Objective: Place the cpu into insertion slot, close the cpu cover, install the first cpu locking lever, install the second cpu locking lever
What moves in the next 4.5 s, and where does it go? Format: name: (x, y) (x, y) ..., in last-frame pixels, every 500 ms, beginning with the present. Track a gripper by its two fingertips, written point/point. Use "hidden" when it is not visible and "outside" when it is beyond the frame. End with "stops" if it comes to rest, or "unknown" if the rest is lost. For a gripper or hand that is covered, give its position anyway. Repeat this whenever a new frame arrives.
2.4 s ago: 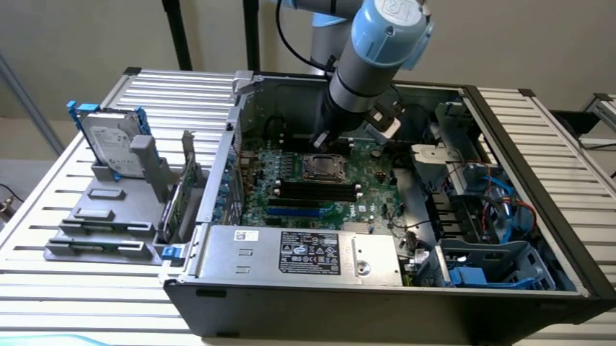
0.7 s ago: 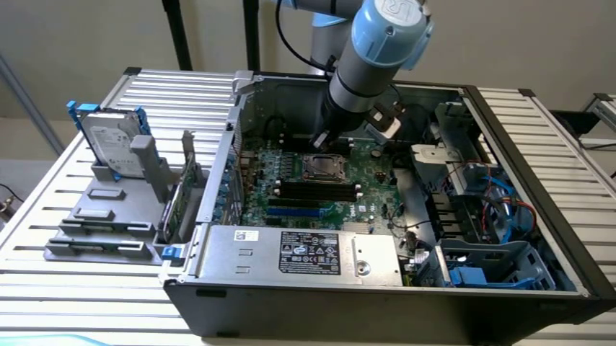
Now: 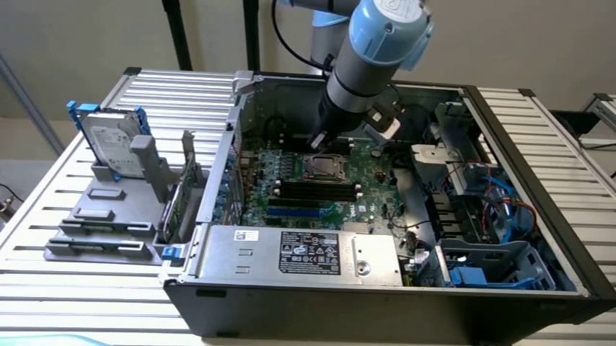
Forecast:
gripper: (322, 152)/(322, 151) (316, 153)/(316, 152) (314, 154)/(314, 154) (314, 154)/(314, 154) (314, 156)/(315, 155) (312, 158)/(313, 157) (310, 160)/(310, 160) (309, 162)/(309, 162) stops

